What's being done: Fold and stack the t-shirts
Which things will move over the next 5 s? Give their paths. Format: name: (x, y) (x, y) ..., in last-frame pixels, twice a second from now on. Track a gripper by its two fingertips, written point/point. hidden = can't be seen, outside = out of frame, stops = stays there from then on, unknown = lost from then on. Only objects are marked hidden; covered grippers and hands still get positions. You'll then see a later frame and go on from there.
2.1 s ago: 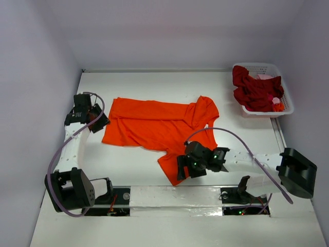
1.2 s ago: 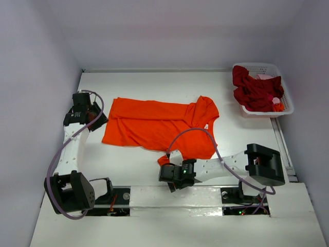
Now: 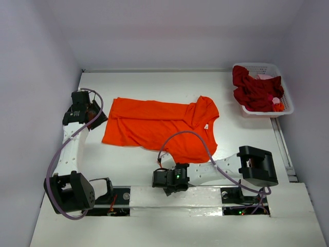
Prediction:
robot's left gripper: (100, 123)/(105, 119) (100, 123)/(105, 119) (100, 123)/(106, 119) (100, 123)/(106, 119) (101, 122)/(106, 119) (99, 122)/(104, 119) (98, 129)/(105, 124) (101, 135)/(107, 132) (101, 138)/(107, 134) (99, 139)/(104, 136) (99, 141)/(104, 139)
robot's right gripper: (169, 188)/(180, 182) (169, 188)/(178, 182) (168, 183)/(177, 180) (171, 178)/(177, 176) (175, 176)/(175, 176) (175, 176)/(175, 176) (177, 176)/(177, 176) (177, 176)/(177, 176) (177, 175)/(177, 175) stops

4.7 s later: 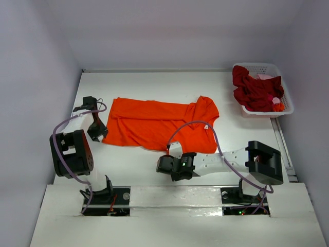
orange t-shirt: (170, 130) (170, 130) (170, 130) (170, 130) (169, 129) (169, 127) (169, 124) (169, 121) stops
robot's left gripper: (99, 140)/(104, 138) (100, 142)/(105, 139) (101, 141)/(105, 139) (103, 140)/(104, 139) (103, 137)/(104, 137) (104, 131)/(105, 130) (104, 124)/(105, 124) (101, 119)/(102, 118) (102, 119)/(103, 118) (102, 112)/(103, 111) (105, 115)/(106, 114)
robot's right gripper: (176, 174)/(176, 174) (176, 173)/(176, 173) (176, 173)/(176, 173) (176, 172)/(176, 172) (178, 165)/(178, 165) (186, 148)/(186, 148) (201, 131)/(201, 131) (209, 124)/(209, 124) (212, 117)/(212, 117) (210, 116)/(210, 116) (211, 114)/(211, 114)

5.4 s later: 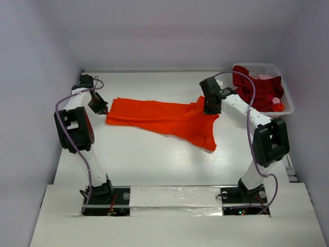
robot's left gripper: (106, 113)/(107, 113) (107, 110)/(108, 109) (110, 112)/(111, 112) (111, 108)/(112, 107) (111, 110)/(113, 109) (109, 110)/(112, 108) (98, 114)/(110, 104) (95, 108)/(106, 98) (110, 110)/(111, 109) (112, 113)/(113, 112) (115, 115)/(116, 115)
robot's right gripper: (211, 113)/(211, 113) (210, 110)/(210, 110) (209, 107)/(209, 107) (208, 110)/(208, 110) (207, 110)/(207, 110) (208, 110)/(208, 110) (204, 109)/(214, 110) (206, 101)/(220, 104) (209, 94)/(213, 95) stops

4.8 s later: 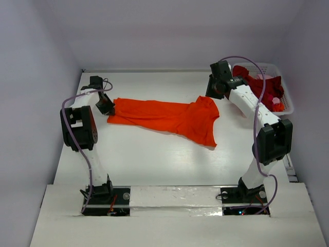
robot's left gripper: (114, 115)/(115, 114) (116, 111)/(116, 110) (117, 104)/(118, 103) (116, 102)/(117, 101) (116, 102)/(117, 101) (122, 108)/(123, 107) (123, 110)/(124, 110) stops
robot's right gripper: (209, 95)/(213, 96) (208, 96)/(212, 97) (208, 97)/(211, 97) (208, 97)/(211, 97) (208, 97)/(210, 97) (206, 100)/(206, 100) (203, 109)/(203, 109) (195, 115)/(195, 115) (192, 120)/(192, 120) (188, 121)/(188, 121) (183, 112)/(183, 112)

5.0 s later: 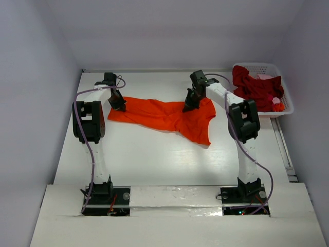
robot's left gripper: (125, 111)/(126, 111) (124, 111)/(125, 111) (124, 111)/(125, 110) (124, 111)/(125, 110) (124, 111)/(125, 110) (124, 111)/(125, 110) (124, 111)/(125, 111) (122, 116)/(123, 115) (121, 121)/(122, 120) (121, 127)/(122, 126) (121, 132)/(122, 132)
robot's right gripper: (183, 112)/(183, 112) (192, 105)/(192, 105) (206, 109)/(206, 109) (205, 113)/(205, 113) (204, 117)/(204, 117) (202, 121)/(202, 121) (202, 117)/(202, 117) (203, 113)/(203, 113) (201, 110)/(201, 110) (200, 106)/(200, 106) (200, 102)/(200, 102)

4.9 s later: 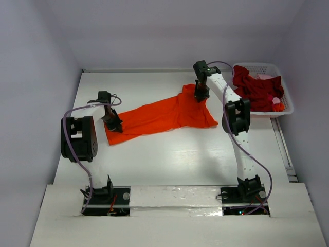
orange t-shirt: (166, 114) (165, 115) (165, 116) (165, 116) (165, 116) (165, 116) (165, 116) (165, 116) (167, 115) (169, 119) (170, 124)
robot's left gripper: (121, 131)/(122, 131) (121, 134)/(122, 134) (121, 130)/(122, 129) (121, 131)/(122, 131) (117, 123)/(118, 123) (118, 131)/(119, 131) (119, 132)/(120, 131) (119, 132)/(120, 132) (123, 133)/(124, 132) (137, 138)/(137, 137) (141, 152)/(142, 151)
robot's right gripper: (200, 102)/(200, 102) (199, 100)/(199, 100) (187, 108)/(187, 108) (189, 105)/(189, 105) (189, 104)/(189, 104) (187, 104)/(187, 104) (191, 107)/(191, 107) (192, 104)/(192, 104) (194, 102)/(194, 102) (194, 100)/(194, 100) (194, 98)/(194, 98)

